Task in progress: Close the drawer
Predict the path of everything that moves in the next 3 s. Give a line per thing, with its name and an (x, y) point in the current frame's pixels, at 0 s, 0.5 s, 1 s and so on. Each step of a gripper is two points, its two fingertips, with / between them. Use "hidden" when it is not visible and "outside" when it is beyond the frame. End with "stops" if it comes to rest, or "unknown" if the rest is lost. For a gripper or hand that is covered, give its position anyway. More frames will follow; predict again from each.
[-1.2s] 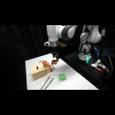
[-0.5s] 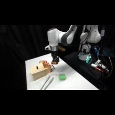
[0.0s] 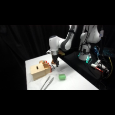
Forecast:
wooden drawer with red front and black handle: (46, 69) (46, 69) (46, 69) (43, 70) (41, 71) (39, 72) (39, 72)
wooden house-shaped box: (38, 71) (38, 71) (38, 71) (37, 72) stops
gripper: (55, 63)/(57, 67) (54, 65)/(57, 69) (52, 66)/(54, 70) (49, 67)/(51, 71) (45, 67)/(47, 72) (43, 68)/(45, 72) (45, 65)/(48, 68)

